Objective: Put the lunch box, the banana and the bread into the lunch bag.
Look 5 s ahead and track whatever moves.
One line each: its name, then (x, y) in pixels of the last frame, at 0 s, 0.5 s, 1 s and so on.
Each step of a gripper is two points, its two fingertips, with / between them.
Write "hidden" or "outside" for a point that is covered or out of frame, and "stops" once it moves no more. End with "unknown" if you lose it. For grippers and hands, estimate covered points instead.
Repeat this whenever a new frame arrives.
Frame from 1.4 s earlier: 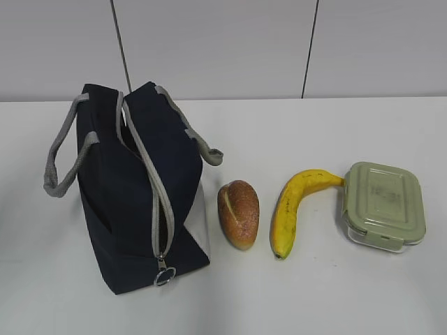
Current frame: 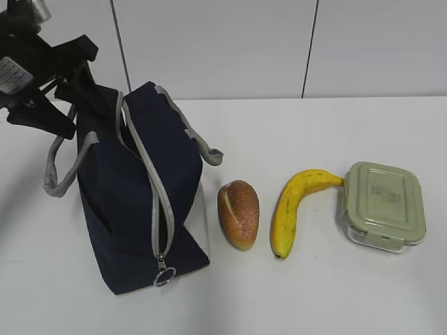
navy lunch bag: (140, 187) (139, 177) (138, 165) (134, 158) (138, 162) (141, 158) (145, 154) stops
robot's left gripper: (79, 132)/(107, 119) (95, 138)/(102, 135) (94, 119)/(94, 119) (103, 116)/(103, 116) (113, 117)/(113, 117) (121, 108)/(121, 108) stops
robot's right gripper: outside outside outside outside outside outside outside outside (437, 212)/outside (401, 200)/outside (425, 182)/outside

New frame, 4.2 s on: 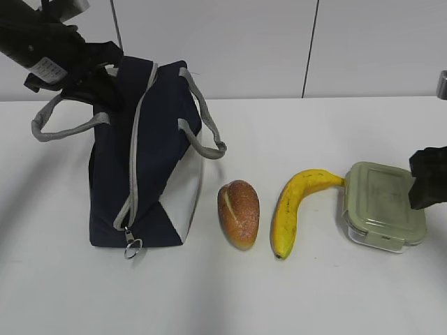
robot's right gripper: (416, 202)/outside (413, 196)/outside (426, 184)/outside (423, 189)/outside (418, 204)/(442, 222) (413, 194)/(430, 213) (413, 194)/(430, 212) (406, 200)/(422, 218) (401, 201)/(417, 219) (398, 203)/(407, 217) (397, 203)/(406, 216)

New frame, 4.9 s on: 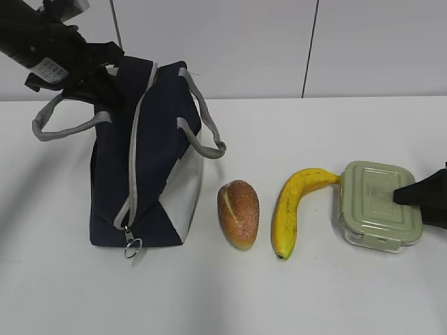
navy lunch bag: (145, 154) (145, 153) (148, 152) (151, 150) (154, 149) (156, 148) (156, 148) (156, 149) (157, 150) stops
green-lidded lunch box: (380, 206) (379, 203) (365, 157) (351, 111) (320, 64) (237, 39) (192, 90) (183, 89) (188, 96) (198, 119) (185, 126)
robot's left gripper: (124, 107)/(124, 107) (124, 107)/(124, 107) (124, 106)/(124, 106) (130, 102)/(130, 102) (138, 96)/(138, 96) stops
robot's right gripper: (397, 203)/(406, 216) (397, 202)/(406, 216) (405, 183)/(414, 196) (412, 124)/(422, 142) (340, 43)/(349, 67) (260, 7)/(272, 35) (212, 79)/(227, 99) (205, 70)/(221, 87) (206, 71)/(222, 87) (218, 101)/(237, 114) (191, 108)/(213, 118)

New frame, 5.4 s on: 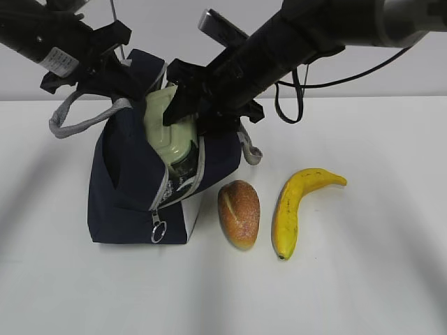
green-lidded lunch box: (176, 131) (163, 158) (159, 168) (157, 172) stops
yellow banana: (297, 203) (297, 203) (297, 203) (297, 203) (297, 203) (297, 203) (297, 203) (297, 203) (296, 204) (294, 202) (296, 153)
robot's right gripper: (172, 116)/(195, 125) (133, 122)/(157, 132) (154, 133)/(179, 135) (190, 77)/(217, 74) (288, 108)/(316, 96) (331, 191)/(363, 187) (298, 172)/(326, 180) (281, 194)/(314, 206) (273, 192)/(303, 206) (279, 193)/(296, 201) (290, 140)/(308, 143)

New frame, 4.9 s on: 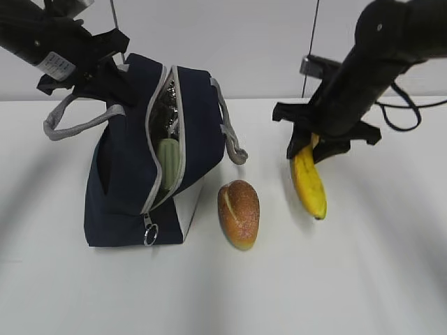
yellow banana: (307, 169) (234, 98) (174, 131) (169, 141) (160, 138) stops
brown bread roll: (239, 214) (239, 214) (239, 214) (239, 214) (239, 214) (239, 214) (239, 214) (237, 215) (241, 219) (272, 185) (256, 103)
robot's right gripper: (291, 158)/(309, 162) (218, 61)/(234, 68) (163, 119)/(179, 123) (152, 114)/(181, 121) (174, 90)/(206, 92) (240, 126)/(275, 119) (244, 191)/(280, 186) (225, 202)/(259, 202) (229, 208)/(247, 208) (283, 193)/(301, 191) (256, 64)/(275, 69)

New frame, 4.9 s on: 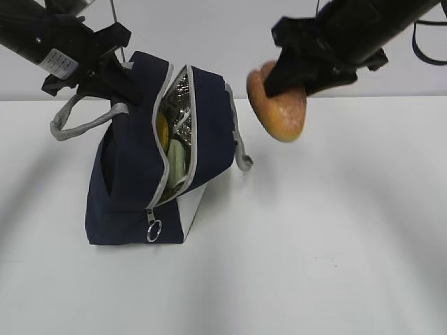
navy lunch bag: (156, 150) (159, 149) (159, 149) (159, 149) (159, 149) (159, 149) (183, 134) (211, 110) (215, 123) (218, 138) (219, 138)
green-lidded lunch box: (163, 174) (165, 173) hidden hidden hidden hidden hidden hidden hidden (220, 172) (220, 172)
yellow banana: (160, 138) (162, 137) (162, 137) (162, 137) (161, 137) (161, 137) (180, 126) (200, 105) (208, 111) (215, 119) (219, 124)
brown bread roll: (277, 101) (193, 111) (189, 126) (186, 140) (182, 155) (184, 155) (197, 144) (223, 128) (230, 132) (237, 137) (236, 137)
robot's left gripper: (142, 101)/(142, 101) (145, 98)/(145, 98) (144, 101)/(144, 101) (143, 101)/(143, 101) (143, 101)/(143, 101) (143, 101)/(143, 101) (152, 90)/(152, 90) (174, 60)/(174, 60) (178, 78)/(178, 78) (178, 88)/(178, 88) (172, 88)/(176, 85)
robot's right gripper: (273, 94)/(293, 96) (191, 98)/(210, 102) (175, 115)/(201, 120) (184, 86)/(219, 89) (226, 99)/(260, 99) (212, 120)/(232, 122) (224, 91)/(224, 91) (250, 65)/(250, 65) (248, 72)/(248, 72) (255, 99)/(255, 99) (250, 100)/(261, 99)

